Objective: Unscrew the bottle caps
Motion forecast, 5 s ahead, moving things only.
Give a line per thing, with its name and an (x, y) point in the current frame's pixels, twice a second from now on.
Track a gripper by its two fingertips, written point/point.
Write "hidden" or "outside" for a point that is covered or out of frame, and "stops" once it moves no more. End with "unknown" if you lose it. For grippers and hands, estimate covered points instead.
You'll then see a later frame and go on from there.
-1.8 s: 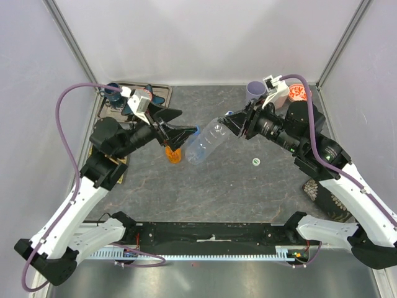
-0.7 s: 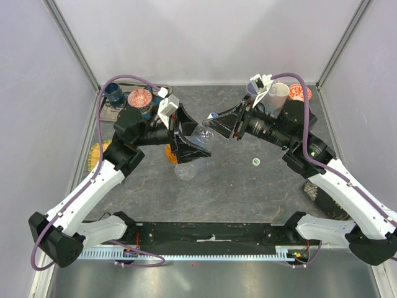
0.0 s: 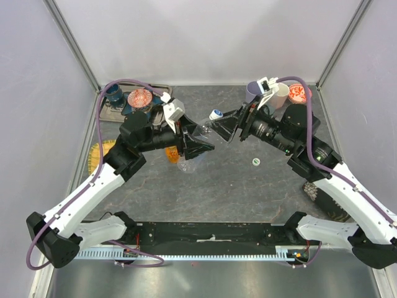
clear plastic bottle: (197, 145) (196, 139) (194, 138) (192, 140) (195, 155) (196, 155) (197, 152) (198, 145) (196, 138) stops
white and blue bottle cap: (216, 115) (212, 110) (210, 110) (209, 113) (216, 132) (217, 132) (218, 126) (217, 117) (212, 110) (209, 108) (208, 108)
robot's left gripper: (209, 133)/(214, 146) (203, 124)/(215, 136) (200, 122)/(213, 134) (198, 125)/(211, 137) (210, 144)/(213, 161) (215, 169)/(204, 183) (215, 166)/(205, 181) (209, 132)/(216, 147) (199, 121)/(212, 133) stops
robot's right gripper: (208, 122)/(220, 115) (208, 105)/(222, 103) (210, 107)/(219, 107) (208, 111)/(212, 110) (214, 132)/(216, 127) (218, 159)/(217, 151) (217, 158)/(217, 137) (225, 113)/(240, 96) (208, 99)/(225, 97) (206, 100)/(219, 99) (206, 102)/(214, 101)

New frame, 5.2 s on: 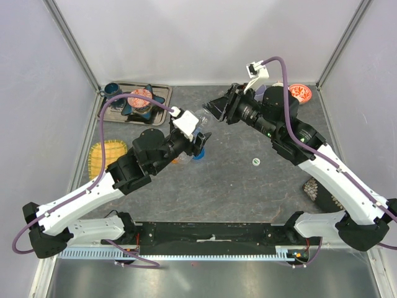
clear plastic bottle: (194, 137) (192, 139) (197, 162) (197, 170) (198, 166) (203, 154) (200, 146) (196, 137) (196, 138) (204, 149) (202, 166)
white and blue bottle cap: (208, 108) (209, 112) (218, 140) (221, 153) (222, 147) (224, 127) (217, 118) (211, 110) (210, 111) (221, 124) (223, 146)
robot's left gripper: (197, 120)/(211, 132) (200, 125)/(212, 139) (216, 154)/(212, 173) (219, 169)/(205, 182) (218, 164)/(206, 178) (218, 144)/(219, 159) (205, 127)/(217, 140) (201, 123)/(214, 135) (201, 124)/(214, 136) (212, 134)/(220, 149) (222, 164)/(210, 179)
robot's right gripper: (205, 103)/(211, 103) (207, 110)/(210, 109) (213, 143)/(213, 136) (216, 159)/(214, 150) (216, 163)/(212, 140) (221, 122)/(231, 101) (213, 101)/(229, 96) (207, 105)/(220, 103) (210, 108)/(215, 107) (213, 119)/(218, 114) (219, 152)/(218, 142)

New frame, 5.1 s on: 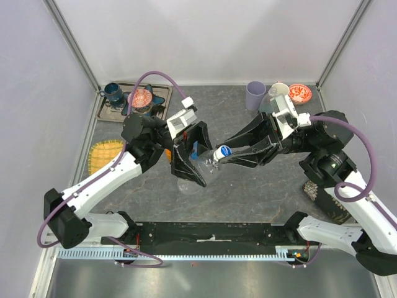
clear plastic bottle: (200, 171) (197, 173) (198, 171) (203, 162) (209, 146) (203, 137) (201, 136) (201, 137) (203, 144) (206, 158) (203, 167)
white and blue bottle cap: (223, 153) (221, 155) (222, 152) (225, 141) (230, 123) (220, 112) (215, 110) (216, 112) (221, 120) (227, 137) (234, 144)
robot's left gripper: (220, 169)/(207, 182) (218, 171)/(204, 184) (218, 168)/(206, 182) (222, 162)/(213, 176) (221, 136)/(228, 151) (207, 122)/(220, 135) (207, 123)/(220, 136) (207, 124)/(219, 137) (214, 131)/(224, 146) (225, 156)/(217, 173) (222, 169)/(209, 184)
robot's right gripper: (219, 158)/(217, 148) (219, 161)/(216, 151) (220, 164)/(215, 142) (214, 131)/(222, 112) (225, 95)/(241, 91) (215, 101)/(232, 100) (211, 106)/(225, 105) (213, 108)/(218, 108) (218, 114)/(223, 112) (217, 141)/(219, 133) (221, 161)/(219, 152)

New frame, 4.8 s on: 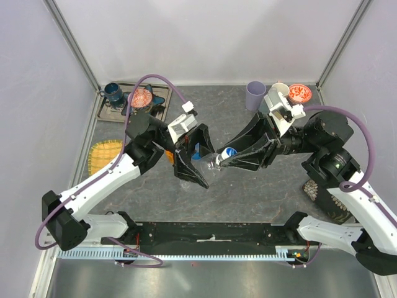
clear plastic bottle: (203, 169) (200, 163) (183, 161) (181, 162) (181, 162) (181, 162) (181, 163) (190, 161) (193, 160) (195, 159) (198, 158)
white and blue bottle cap: (228, 153) (243, 131) hidden hidden hidden hidden (232, 160) stops
robot's left gripper: (222, 169)/(209, 184) (223, 158)/(215, 172) (195, 152)/(197, 169) (191, 154)/(196, 169) (189, 154)/(195, 169) (189, 155)/(195, 169) (190, 155)/(195, 169) (198, 153)/(203, 167) (207, 149)/(211, 162) (209, 145)/(214, 158) (209, 142)/(214, 157)
robot's right gripper: (221, 161)/(218, 152) (245, 114)/(249, 106) (237, 156)/(243, 155) (232, 166)/(238, 166) (233, 160)/(238, 160) (229, 159)/(238, 159) (231, 153)/(243, 153) (235, 105)/(252, 103) (205, 131)/(217, 123) (205, 134)/(214, 127) (207, 132)/(210, 129)

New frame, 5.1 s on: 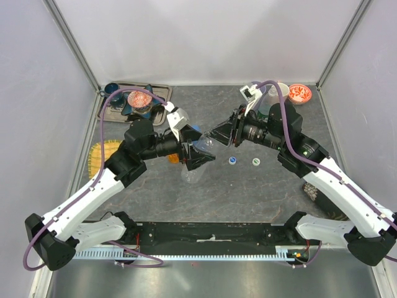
clear plastic bottle: (198, 158) (224, 130) (243, 112) hidden hidden hidden hidden (246, 108) stops
robot's left gripper: (206, 138)/(215, 156) (170, 126)/(188, 138) (161, 137)/(179, 150) (161, 142)/(178, 155) (164, 143)/(181, 155) (164, 143)/(181, 155) (164, 143)/(182, 155) (162, 142)/(180, 154) (137, 148)/(158, 152) (135, 152)/(156, 155) (136, 154)/(157, 157)
robot's right gripper: (208, 132)/(211, 129) (243, 100)/(250, 100) (244, 98)/(250, 99) (245, 99)/(251, 100) (249, 94)/(255, 95) (246, 94)/(255, 96) (243, 94)/(258, 97) (245, 75)/(263, 80) (185, 118)/(203, 110) (184, 128)/(202, 122) (189, 133)/(201, 129)

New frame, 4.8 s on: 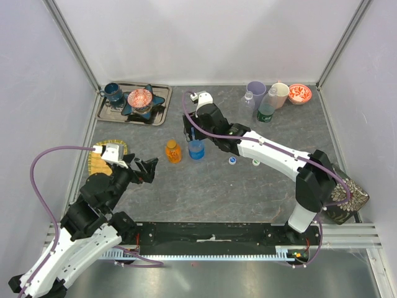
blue-labelled bottle with blue cap: (196, 143) (201, 140) (208, 145) (202, 156) (195, 161) (193, 163) (198, 157) (197, 151) (193, 148) (193, 148) (191, 151)
robot's left gripper: (136, 154)/(157, 157) (136, 153)/(157, 157) (169, 129)/(187, 137) (203, 136)/(203, 153) (210, 150)/(207, 168) (210, 158)/(209, 167) (209, 148)/(213, 158) (204, 138)/(213, 147) (199, 135)/(209, 144) (199, 136)/(209, 145) (199, 138)/(209, 148)
robot's right gripper: (187, 131)/(202, 126) (197, 132)/(204, 129) (215, 125)/(223, 123) (214, 140)/(219, 136) (200, 140)/(205, 136) (198, 141)/(203, 137) (210, 115)/(224, 109) (207, 112)/(221, 111) (203, 115)/(216, 114) (205, 115)/(211, 114) (204, 119)/(209, 118)

